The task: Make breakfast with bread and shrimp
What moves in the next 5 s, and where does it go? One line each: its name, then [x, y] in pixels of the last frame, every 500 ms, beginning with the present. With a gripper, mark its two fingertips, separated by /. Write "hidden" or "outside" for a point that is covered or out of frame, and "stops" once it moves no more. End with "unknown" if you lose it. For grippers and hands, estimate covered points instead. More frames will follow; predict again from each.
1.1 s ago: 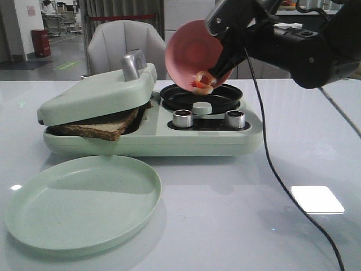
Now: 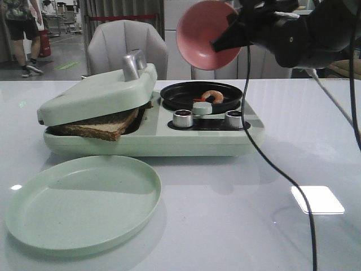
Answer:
pink bowl: [209, 35] [241, 33] [272, 32] [299, 99] [315, 146] [321, 154] stops
robot's right gripper: [231, 20]/[240, 17] [235, 25]/[244, 26] [290, 14]/[300, 17] [337, 116]/[348, 118] [349, 147]/outside [352, 117]/outside outside outside outside outside outside

